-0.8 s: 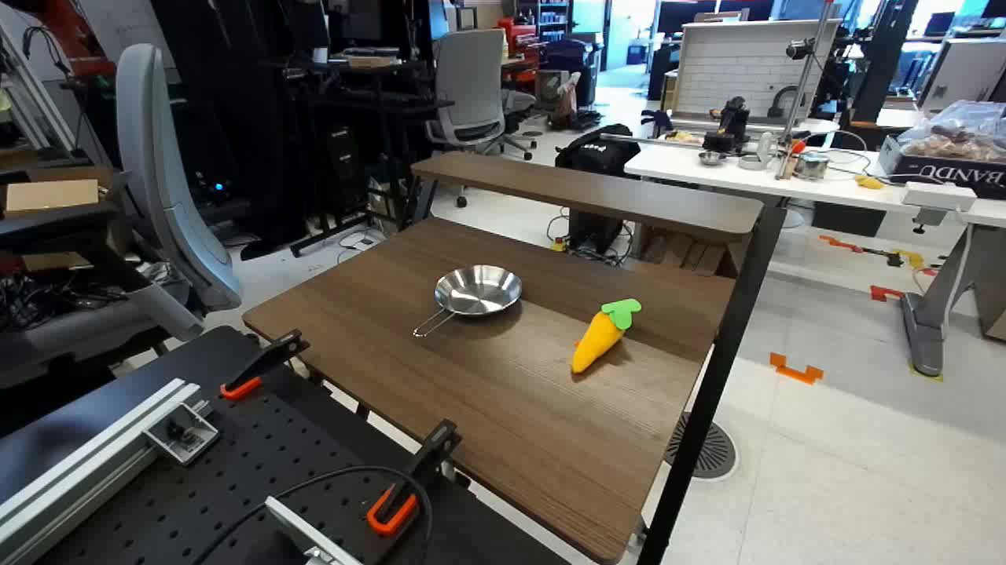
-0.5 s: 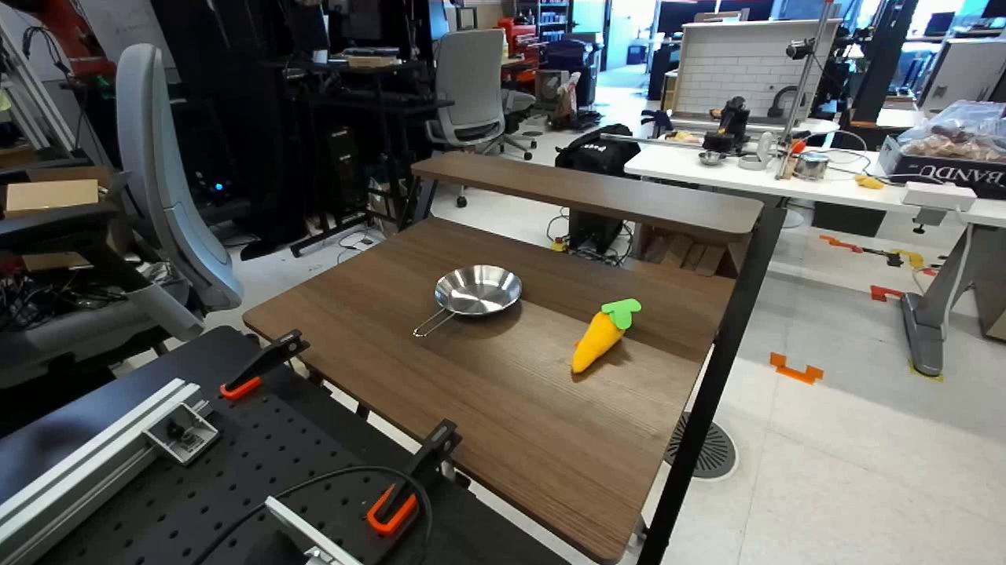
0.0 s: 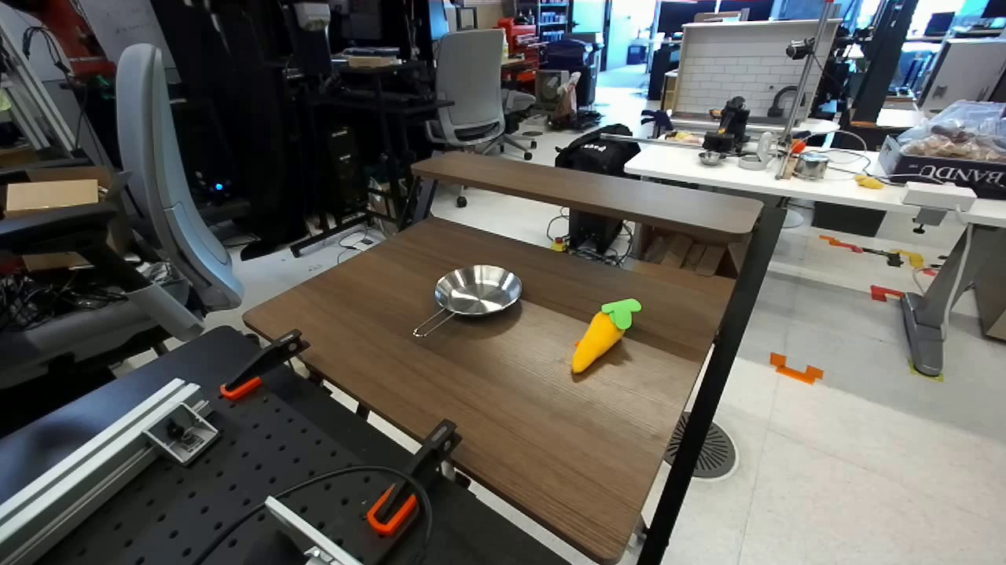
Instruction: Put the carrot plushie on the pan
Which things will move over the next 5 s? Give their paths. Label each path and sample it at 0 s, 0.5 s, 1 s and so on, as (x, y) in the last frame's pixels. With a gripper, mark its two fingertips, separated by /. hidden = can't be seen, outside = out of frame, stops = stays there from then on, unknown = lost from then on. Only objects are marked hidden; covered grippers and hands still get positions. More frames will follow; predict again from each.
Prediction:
orange carrot plushie with green leaves: (605, 333) (605, 333) (605, 333) (605, 333) (605, 333) (605, 333) (605, 333) (605, 333) (603, 324) (601, 313) (599, 301)
gripper: (318, 69)/(255, 68) (388, 156)/(326, 142) (473, 248)/(411, 222) (550, 270)/(485, 246) (612, 300)/(544, 276) (640, 315)/(573, 293) (632, 327)/(571, 307) (630, 339)/(571, 319) (621, 348)/(580, 334) (607, 343)/(597, 339) (602, 315)/(594, 313)

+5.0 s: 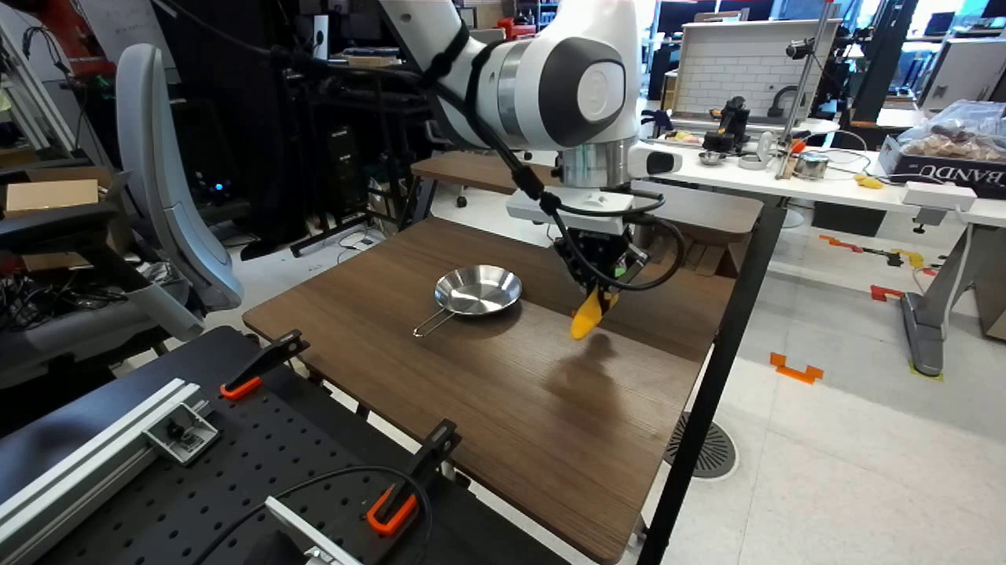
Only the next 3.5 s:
orange carrot plushie with green leaves: (599, 301) (560, 282) (522, 262) (485, 244) (481, 261) (484, 284) stops
gripper: (602, 315)/(594, 313) (566, 266)/(558, 264) (519, 248)/(512, 247) (491, 252)/(484, 251) (494, 262)/(472, 259) (506, 259)/(458, 252) (508, 244)/(457, 238) (504, 215)/(450, 212)

